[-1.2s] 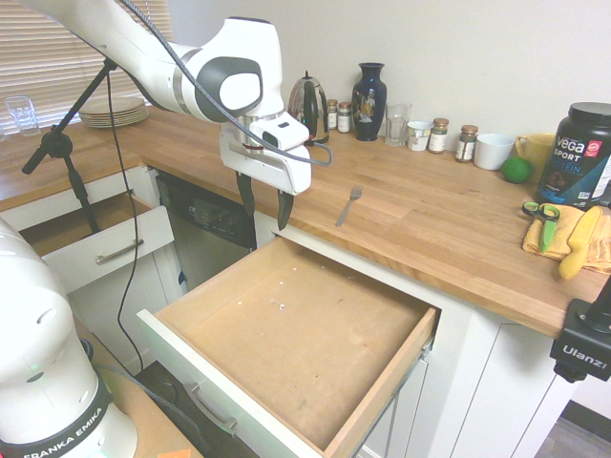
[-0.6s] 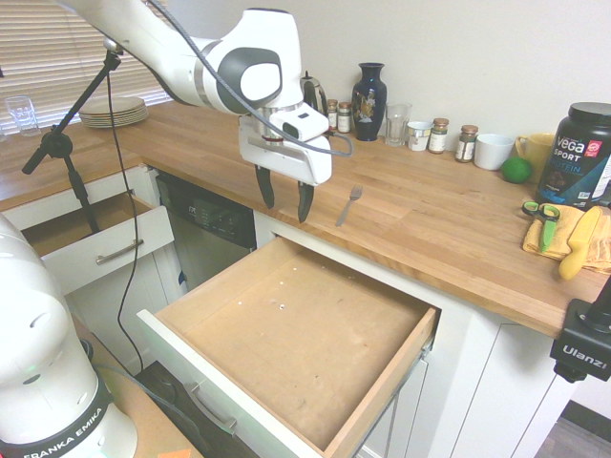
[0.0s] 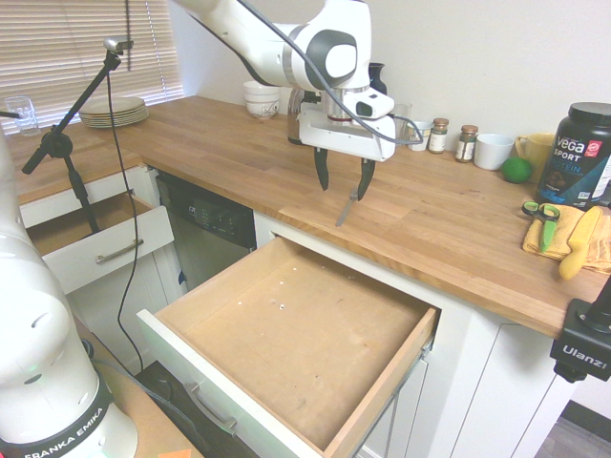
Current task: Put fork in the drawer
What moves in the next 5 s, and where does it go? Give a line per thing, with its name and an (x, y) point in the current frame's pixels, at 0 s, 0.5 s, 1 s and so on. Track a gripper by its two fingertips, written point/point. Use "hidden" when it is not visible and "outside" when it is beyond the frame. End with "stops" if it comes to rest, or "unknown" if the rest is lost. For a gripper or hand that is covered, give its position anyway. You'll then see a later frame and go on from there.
metal fork: (348, 205) (348, 205) (348, 205) (348, 205) (348, 205) (349, 205) (350, 206) (352, 201) (353, 190) (341, 193) (316, 214)
gripper: (365, 195)/(333, 186) (376, 197)/(345, 189) (365, 206)/(335, 198) (368, 203)/(338, 196) (366, 204)/(342, 197) (364, 204)/(349, 200) (358, 203)/(354, 202) (356, 199)/(356, 199) (358, 188)/(358, 188) (348, 187)/(348, 187) (317, 212)/(317, 212)

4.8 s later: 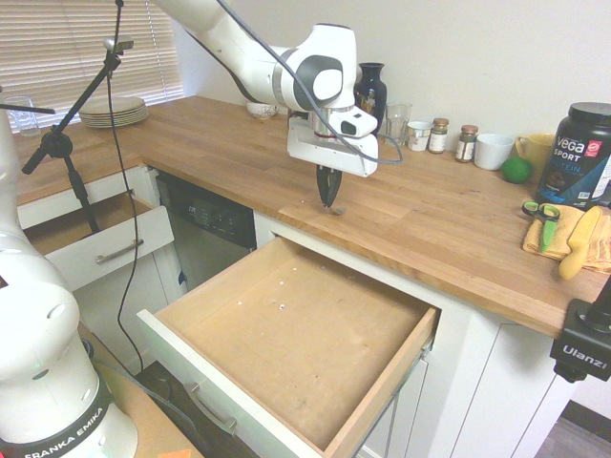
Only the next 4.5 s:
metal fork: (325, 207) (302, 223) (288, 236) (282, 245) (276, 254) (280, 275) (285, 307) (289, 323) (289, 329) (288, 335)
gripper: (330, 203)/(330, 203) (304, 221)/(304, 221) (295, 232)/(295, 232) (288, 243)/(288, 243) (283, 249)/(283, 249) (287, 270)/(287, 270) (292, 306)/(292, 306) (296, 321)/(296, 321) (297, 321)/(297, 321) (303, 325)/(293, 317)

